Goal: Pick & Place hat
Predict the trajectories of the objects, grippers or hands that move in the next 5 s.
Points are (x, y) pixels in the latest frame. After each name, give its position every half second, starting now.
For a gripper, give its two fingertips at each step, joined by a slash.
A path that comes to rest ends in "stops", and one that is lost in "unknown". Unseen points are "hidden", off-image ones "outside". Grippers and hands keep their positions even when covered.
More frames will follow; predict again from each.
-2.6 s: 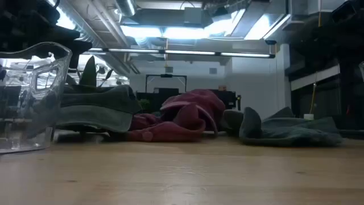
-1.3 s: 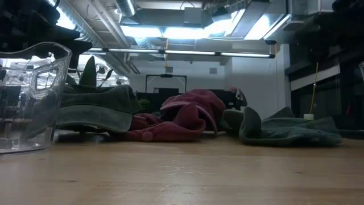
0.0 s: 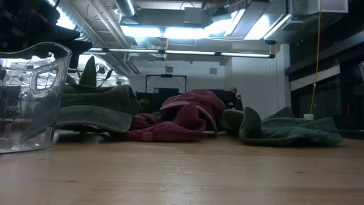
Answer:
green baseball cap: (289, 130) (289, 130) (289, 130) (289, 130) (289, 130) (289, 130) (289, 130) (284, 130) (283, 122) (286, 109) (273, 80)
robot's right gripper: outside outside/(270, 1) outside/(267, 26) (295, 67)/(294, 77) (304, 98)/(303, 97) (314, 114)/(316, 112) (299, 130)/(305, 131) (298, 131)/(299, 132) (297, 123)/(298, 124) (297, 96)/(297, 96) (283, 61)/(283, 61)

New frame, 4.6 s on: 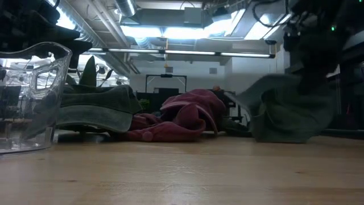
green baseball cap: (286, 108) (271, 76) (265, 64) (260, 74) (258, 88) (273, 93) (282, 105) (287, 120) (290, 130) stops
green baseball cap: (260, 125) (260, 125) (260, 125) (260, 125) (260, 125) (266, 126) stops
robot's right gripper: (295, 90)/(295, 90) (282, 59)/(282, 59) (279, 51)/(279, 50) (272, 59)/(272, 58) (274, 73)/(275, 72) (295, 84)/(295, 83) (309, 95)/(308, 94) (319, 104)/(312, 103) (336, 93)/(319, 100) (297, 73)/(304, 82) (294, 103)/(302, 111)

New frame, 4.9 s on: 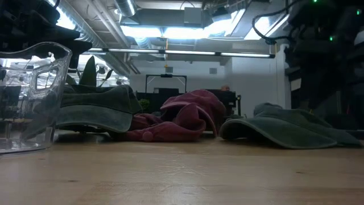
green baseball cap: (290, 130) (290, 130) (287, 129) (282, 128) (278, 125) (268, 116) (272, 83) (277, 29) (289, 13) hidden hidden
robot's right gripper: (296, 101)/(304, 108) (287, 115)/(293, 124) (288, 112)/(290, 125) (286, 117)/(287, 121) (283, 113)/(284, 116) (268, 77)/(269, 80) (255, 28)/(256, 32) outside outside outside outside

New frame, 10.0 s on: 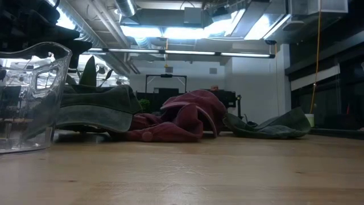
green baseball cap: hidden hidden (360, 96) (349, 100) stops
clear plastic bin: hidden hidden (340, 113) (328, 116) stops
robot's right gripper: outside outside outside outside outside outside/(255, 4) (229, 34)/(233, 40) (247, 78)/(250, 80) (267, 106)/(270, 108) (268, 120)/(273, 119) (276, 132)/(282, 131)

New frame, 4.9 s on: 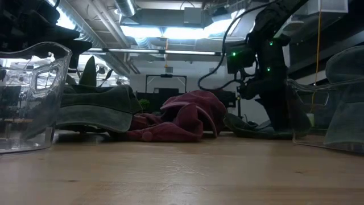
green baseball cap: (268, 126) (268, 126) (261, 126) (237, 92) (211, 57) (199, 69) (186, 82) (174, 94) (180, 98) stops
robot's right gripper: (275, 129)/(281, 128) (273, 139)/(276, 137) (263, 134)/(264, 134) (223, 77)/(224, 79) (197, 17)/(197, 19) (179, 6)/(178, 8) (179, 47)/(178, 49) (193, 70)/(194, 75) (217, 91)/(220, 100) (228, 87)/(235, 100) (215, 90)/(224, 100)

